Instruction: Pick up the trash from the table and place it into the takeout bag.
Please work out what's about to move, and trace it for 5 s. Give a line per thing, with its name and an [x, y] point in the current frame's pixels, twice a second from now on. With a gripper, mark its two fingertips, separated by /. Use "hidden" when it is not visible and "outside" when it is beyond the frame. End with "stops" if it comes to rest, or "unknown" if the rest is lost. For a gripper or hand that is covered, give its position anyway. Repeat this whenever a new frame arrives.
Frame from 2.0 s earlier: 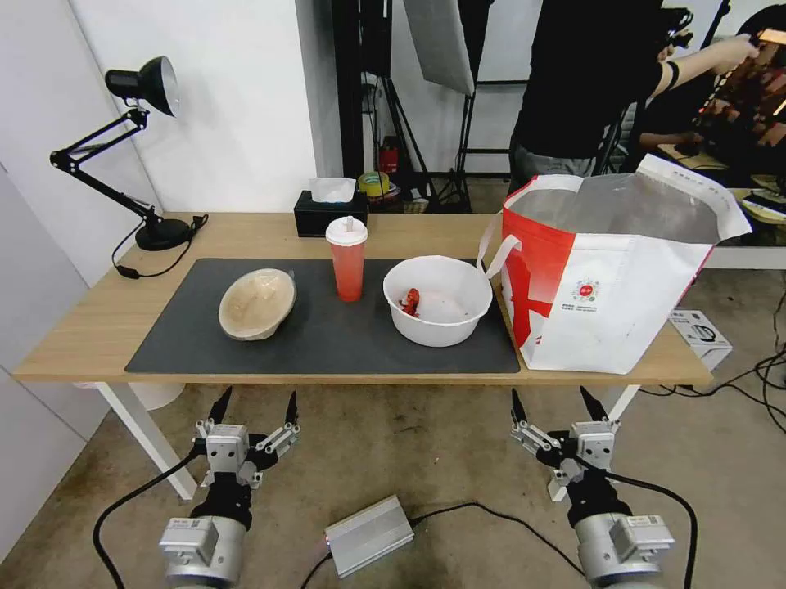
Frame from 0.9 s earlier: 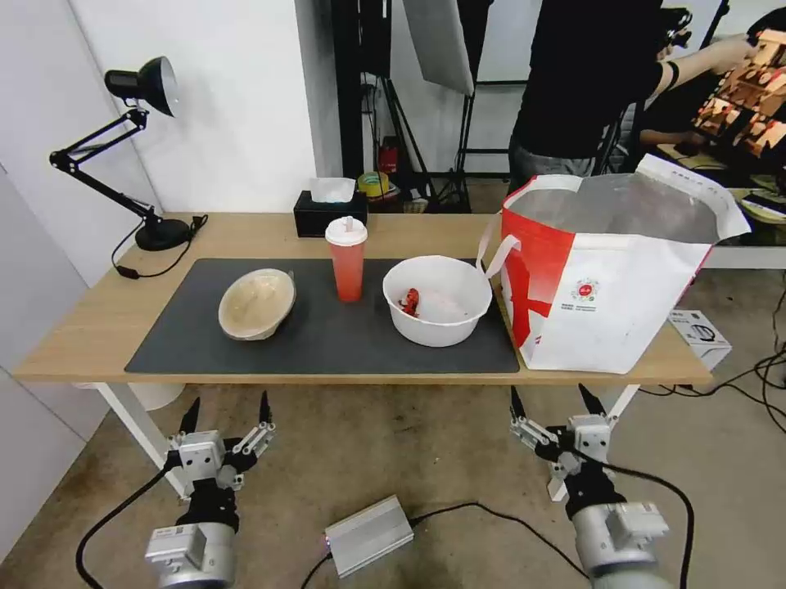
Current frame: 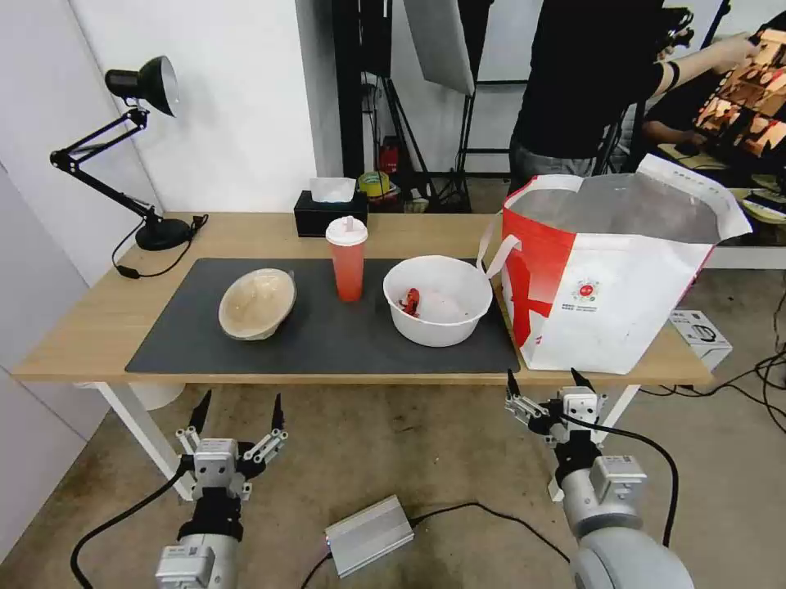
robot's right gripper: [574, 372]/[511, 372] [573, 371]/[509, 372] [569, 370]/[504, 372] [508, 350]/[447, 358] [479, 307]/[422, 324] [465, 259]/[418, 267] [450, 269]/[408, 297] [453, 266]/[420, 306] [454, 271]/[424, 313] stops

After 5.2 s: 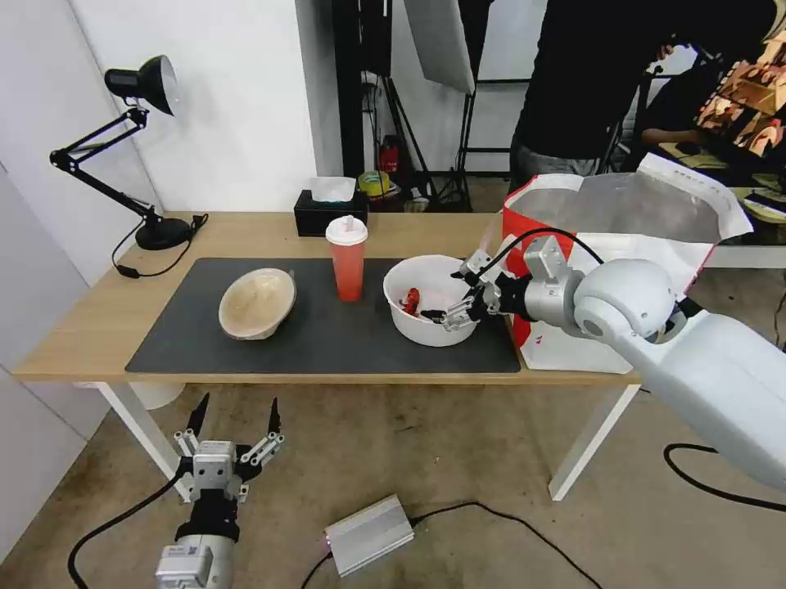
robot's right gripper: [454, 275]/[423, 313] [451, 274]/[420, 310] [447, 276]/[416, 310] [435, 277]/[404, 310] [428, 279]/[396, 312] [430, 286]/[398, 318] [431, 288]/[398, 318] [428, 291]/[395, 320] [427, 294]/[395, 322] stops

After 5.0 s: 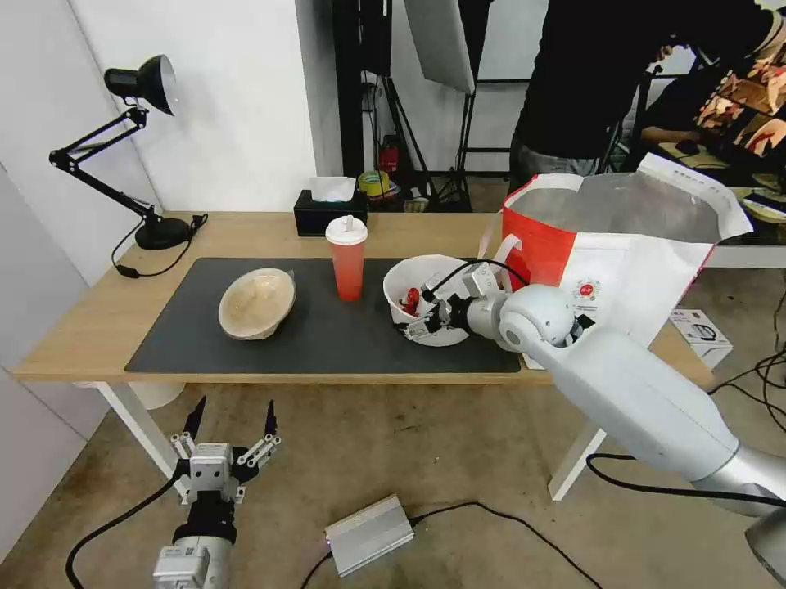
white plastic bowl with food scraps: [437, 301] [437, 301] [438, 298] [438, 297] [449, 299] [448, 297] [437, 294] [424, 294] [411, 291] [407, 275] [400, 250]
robot's right gripper: [427, 299]/[395, 326] [429, 299]/[396, 326] [432, 299]/[400, 326] [433, 298]/[401, 325] [419, 303]/[402, 317] [407, 309]/[407, 310] [401, 308]/[401, 308] [382, 305]/[382, 305] [368, 301]/[368, 301] [366, 290]/[366, 290] [360, 277]/[360, 277]

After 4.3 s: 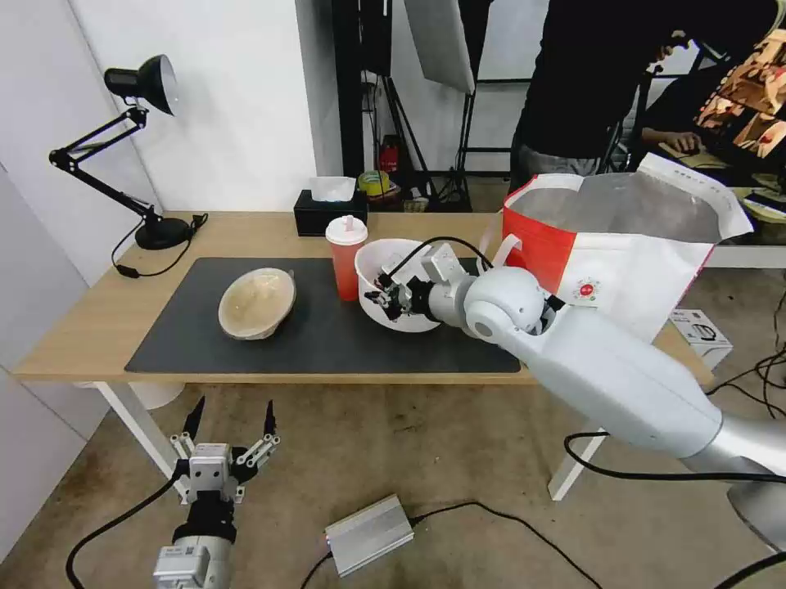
white plastic bowl with food scraps: [409, 285] [403, 260] [397, 236] [404, 209] [432, 178] [476, 156] [505, 155] [536, 157] [566, 161] [591, 169] [598, 177]
robot's right gripper: [367, 294]/[367, 294] [364, 284]/[364, 284] [354, 265]/[354, 265] [362, 220]/[362, 220] [391, 185]/[391, 185] [431, 166]/[431, 166] [460, 162]/[460, 163] [489, 166]/[489, 166] [524, 171]/[524, 171] [547, 182]/[547, 183] [551, 203]/[550, 204]

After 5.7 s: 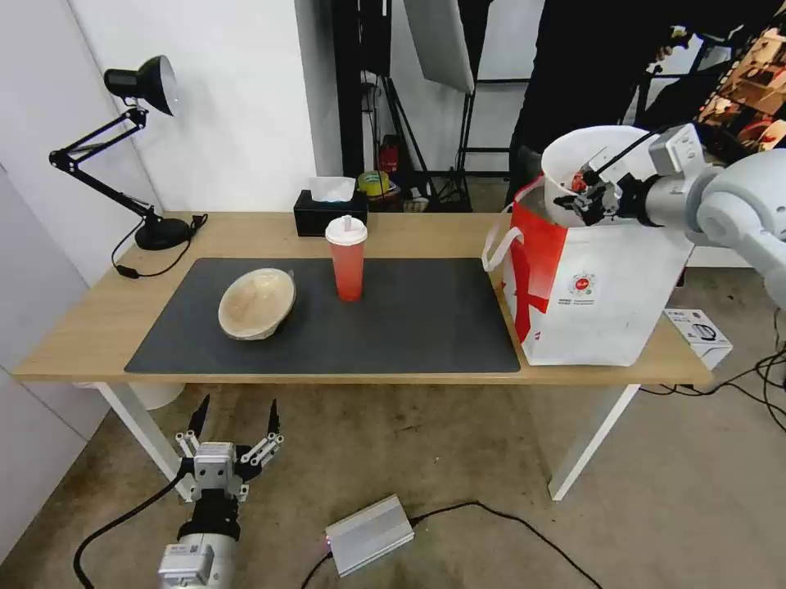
robot's right gripper: [558, 200]/[557, 200] [560, 193]/[560, 193] [559, 194]/[559, 194] [564, 208]/[563, 208] [562, 213]/[561, 213] [564, 203]/[551, 215] [565, 199]/[549, 212] [560, 185]/[549, 194] [540, 139]/[501, 167] [575, 152]/[508, 179] [591, 222]/[519, 242]

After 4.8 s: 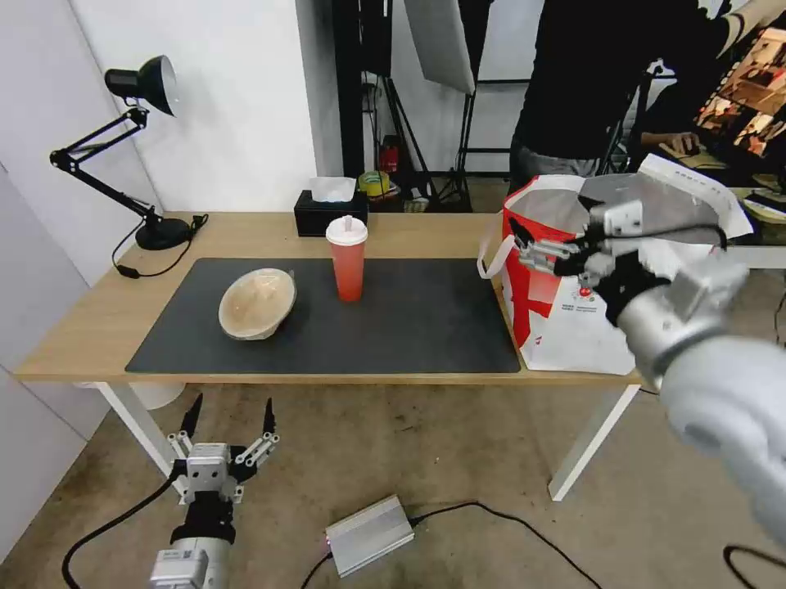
robot's right gripper: [580, 195]/[511, 217] [589, 265]/[516, 282] [573, 318]/[503, 330] [560, 363]/[491, 374] [563, 387]/[495, 394] [564, 393]/[495, 398] [564, 397]/[495, 400] [541, 378]/[476, 385] [494, 340]/[436, 352] [465, 292]/[410, 310] [436, 274]/[385, 295]

